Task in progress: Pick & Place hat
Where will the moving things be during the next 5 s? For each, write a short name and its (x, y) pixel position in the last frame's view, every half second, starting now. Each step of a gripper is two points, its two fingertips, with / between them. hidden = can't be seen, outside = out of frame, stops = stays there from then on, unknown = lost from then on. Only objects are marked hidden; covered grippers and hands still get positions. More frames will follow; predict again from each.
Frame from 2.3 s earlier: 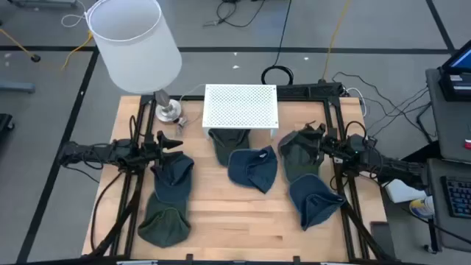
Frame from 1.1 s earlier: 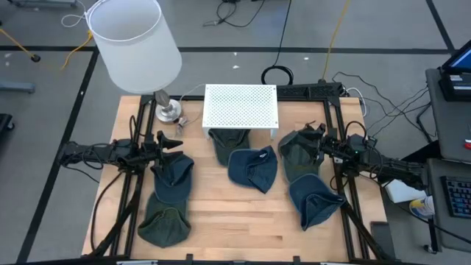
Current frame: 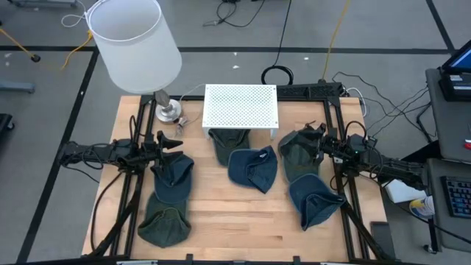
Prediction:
robot's right gripper: (296, 142)/(297, 134) (297, 140)/(298, 133) (301, 135)/(304, 128) (309, 119)/(314, 115) (314, 115)/(322, 114) (316, 123)/(326, 125) (305, 129)/(316, 129) (292, 139)/(302, 136) (283, 154)/(293, 151) (262, 172)/(270, 172) (261, 177)/(269, 176)

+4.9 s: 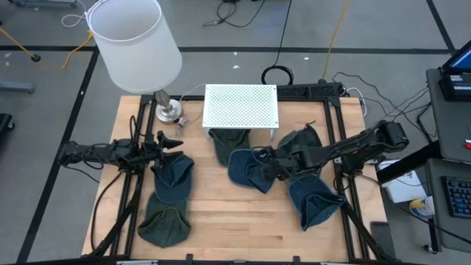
blue baseball cap: (253, 169) (253, 169) (253, 169) (254, 170) (255, 171) (256, 172) (255, 172) (253, 174) (252, 178) (252, 177) (257, 177)
robot's right gripper: (263, 177)/(271, 176) (254, 187)/(262, 185) (255, 189)/(263, 187) (257, 193)/(265, 191) (264, 192)/(265, 192) (264, 189)/(264, 189) (262, 185)/(262, 185) (262, 188)/(262, 188) (265, 182)/(265, 182) (264, 175)/(264, 175) (260, 162)/(260, 162)

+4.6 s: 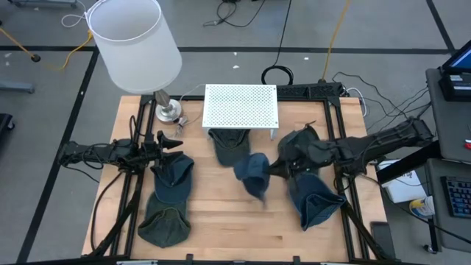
blue baseball cap: (253, 174) (258, 177) (261, 179) (261, 179) (261, 179) (260, 177) (253, 169) (247, 160) (245, 146) (262, 148) (287, 159)
robot's left gripper: (183, 143)/(183, 153) (183, 143)/(183, 153) (183, 144)/(183, 153) (183, 144)/(182, 152) (183, 145)/(182, 151) (184, 147)/(182, 154) (184, 148)/(181, 153) (181, 146)/(176, 151) (186, 147)/(181, 149) (205, 150)/(200, 152) (227, 156)/(220, 154)
robot's right gripper: (263, 171)/(263, 171) (260, 160)/(260, 160) (259, 151)/(259, 149) (264, 156)/(267, 150) (273, 166)/(276, 159) (270, 173)/(272, 166) (271, 171)/(271, 171) (266, 154)/(266, 153) (264, 137)/(264, 137) (275, 131)/(275, 131) (295, 137)/(295, 137)

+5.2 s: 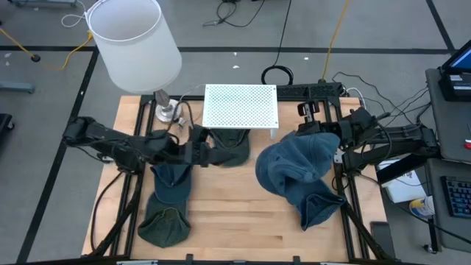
blue baseball cap: (296, 163) (298, 167) (300, 172) (303, 179) (303, 184) (287, 174) (251, 150) (245, 136) (246, 122) (252, 119) (259, 118)
robot's left gripper: (239, 156)/(233, 155) (267, 160)/(261, 158) (274, 164)/(268, 161) (271, 165)/(270, 164) (267, 165)/(267, 165) (253, 166)/(253, 166) (212, 140)/(211, 140) (204, 128)/(204, 128) (212, 121)/(212, 121) (214, 121)/(214, 121) (216, 127)/(216, 130)
robot's right gripper: (296, 139)/(296, 139) (298, 143)/(298, 142) (298, 148)/(298, 148) (298, 149)/(298, 149) (299, 155)/(293, 148) (298, 160)/(289, 151) (297, 162)/(285, 145) (294, 148)/(282, 144) (287, 138)/(277, 136) (286, 136)/(281, 135) (307, 125)/(305, 125)

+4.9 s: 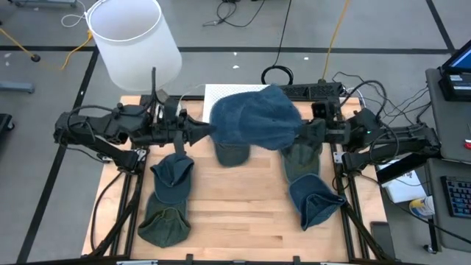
blue baseball cap: (258, 119) (265, 118) (273, 118) (253, 111) (232, 104) (220, 100) (222, 103) stops
robot's left gripper: (216, 126)/(216, 128) (215, 131)/(216, 138) stops
robot's right gripper: (297, 128)/(295, 128) (311, 118)/(308, 118) (270, 101)/(269, 102) (243, 75)/(244, 76) (216, 70)/(217, 71) (220, 86)/(221, 86) (225, 85)/(226, 85) (230, 93)/(232, 93) (229, 86)/(234, 88) (235, 92)/(241, 93) (240, 90)/(247, 91)

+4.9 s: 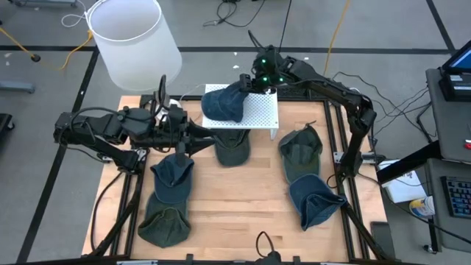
robot's right gripper: (239, 90)/(246, 92) (254, 87)/(263, 88) (246, 101)/(250, 100) (240, 92)/(240, 92) (254, 98)/(255, 98) (285, 115)/(285, 115) (314, 140)/(316, 139) (320, 150)/(327, 148) (325, 170)/(332, 166) (319, 181)/(326, 176) (315, 186)/(322, 181)

